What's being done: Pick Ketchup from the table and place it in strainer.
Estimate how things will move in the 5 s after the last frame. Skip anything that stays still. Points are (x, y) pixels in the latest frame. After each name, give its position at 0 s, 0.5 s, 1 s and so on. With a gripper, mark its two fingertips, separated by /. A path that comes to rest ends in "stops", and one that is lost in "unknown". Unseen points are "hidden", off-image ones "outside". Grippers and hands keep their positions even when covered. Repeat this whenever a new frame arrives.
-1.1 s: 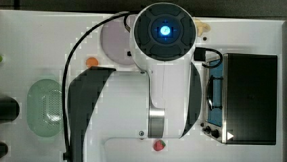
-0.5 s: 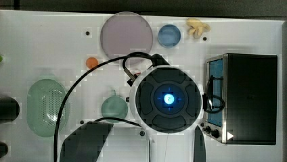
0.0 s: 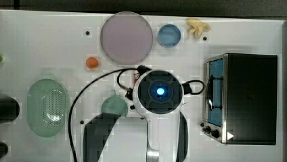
red ketchup bottle: (141, 91) (141, 91) (141, 91) (141, 91) (140, 90) (139, 89) (135, 85) (114, 81) (75, 100) (35, 114) (39, 110)
gripper: (161, 110)/(137, 99) (160, 106)/(137, 105) (154, 97)/(134, 100) (152, 98)/(134, 101) (150, 95)/(135, 98) (149, 93)/(136, 95) (150, 91)/(135, 94) (131, 78)/(113, 82) (79, 100)/(61, 102) (38, 119)/(21, 121) (48, 119)/(26, 120)

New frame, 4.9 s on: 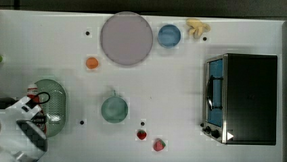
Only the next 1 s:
red ketchup bottle: (37, 111) (46, 107) hidden
gripper: (41, 119)/(22, 120) (56, 113)/(34, 113) (67, 86)/(41, 80)

